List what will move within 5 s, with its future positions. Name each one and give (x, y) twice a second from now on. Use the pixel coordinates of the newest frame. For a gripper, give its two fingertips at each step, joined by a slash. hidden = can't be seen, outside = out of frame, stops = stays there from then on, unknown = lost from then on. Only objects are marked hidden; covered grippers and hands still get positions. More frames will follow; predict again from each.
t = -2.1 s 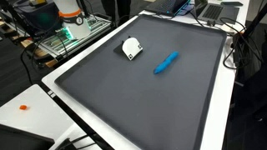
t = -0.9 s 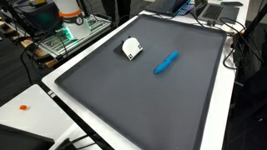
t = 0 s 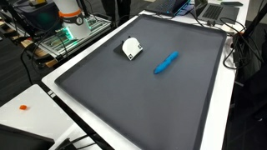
white dough scraper: (132, 48) (132, 48) (132, 48) (132, 48) (132, 48) (132, 48) (132, 48) (132, 48) (133, 48) (133, 47) (139, 39)
gripper: (122, 2)/outside (125, 16)/(140, 16) (125, 27)/(140, 28) (124, 36)/(139, 37) (124, 40)/(139, 41) (126, 41)/(140, 43) (128, 43)/(140, 45) (131, 46)/(138, 47) (135, 47)/(136, 47) (135, 47)/(136, 47) (140, 37)/(141, 38)

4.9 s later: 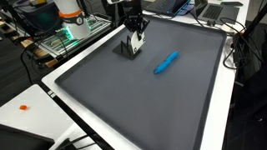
white dough scraper: (137, 41) (148, 25) (165, 18) (171, 19) (171, 19) (175, 25) (179, 34) (179, 41) (180, 44) (181, 47) (181, 48)
gripper: (139, 39)/(140, 40) (148, 23)/(148, 23) (163, 17)/(164, 17) (169, 19)/(169, 19) (169, 19)/(170, 19) (172, 24)/(173, 24) (177, 34)/(178, 33) (177, 41)/(177, 41) (178, 45)/(178, 44) (178, 47)/(179, 47) (178, 48)/(179, 48)

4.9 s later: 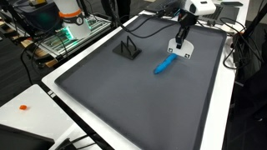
white dough scraper: (181, 48) (181, 49) (180, 50) (179, 50) (179, 50) (178, 48) (178, 44) (182, 41) (179, 45) (176, 50) (174, 52)
gripper: (178, 48)/(179, 48) (178, 49)/(179, 49) (178, 50)/(178, 50) (177, 51)/(177, 50) (176, 50)/(177, 50) (176, 48)/(176, 47) (176, 44)/(176, 44) (180, 41)/(180, 40) (177, 45)/(178, 45) (174, 49)/(174, 49) (172, 52)/(172, 51)

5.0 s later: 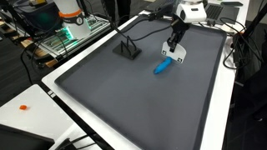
white dough scraper: (174, 52) (173, 53) (172, 54) (173, 53) (174, 51) (174, 50) (176, 48) (177, 49) (175, 52) (172, 55) (170, 57)
gripper: (172, 52)/(172, 51) (170, 53)/(171, 53) (170, 53)/(171, 53) (171, 52)/(171, 52) (172, 50)/(172, 50) (172, 49)/(172, 49) (173, 48)/(174, 48) (175, 48)/(176, 47) (173, 51)/(173, 51) (169, 54)/(170, 54) (167, 56)/(168, 56)

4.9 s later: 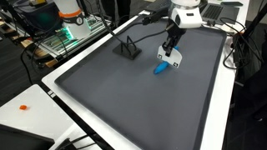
white dough scraper: (170, 57) (169, 58) (169, 58) (169, 57) (170, 54) (172, 52) (173, 53) (170, 56) (167, 59) (165, 61) (164, 62)
gripper: (167, 56)/(168, 56) (166, 57)/(167, 57) (166, 57)/(167, 57) (167, 56)/(167, 55) (168, 54)/(168, 53) (170, 52)/(170, 52) (170, 52)/(171, 52) (167, 56)/(167, 56) (163, 59)/(164, 58) (162, 60)/(162, 60) (161, 61)/(161, 61)

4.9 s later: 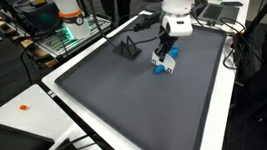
white dough scraper: (164, 62) (164, 62) (164, 59) (163, 55) (159, 46) (152, 38) (144, 38) (137, 41) (134, 44) (133, 46) (133, 47)
gripper: (161, 61)/(161, 61) (161, 61)/(162, 60) (163, 58)/(163, 58) (162, 55)/(162, 55) (160, 43)/(161, 43) (150, 36)/(151, 36) (143, 36)/(144, 36) (137, 39)/(138, 39) (135, 42)/(136, 42) (134, 44)/(135, 44) (134, 46)/(135, 46)

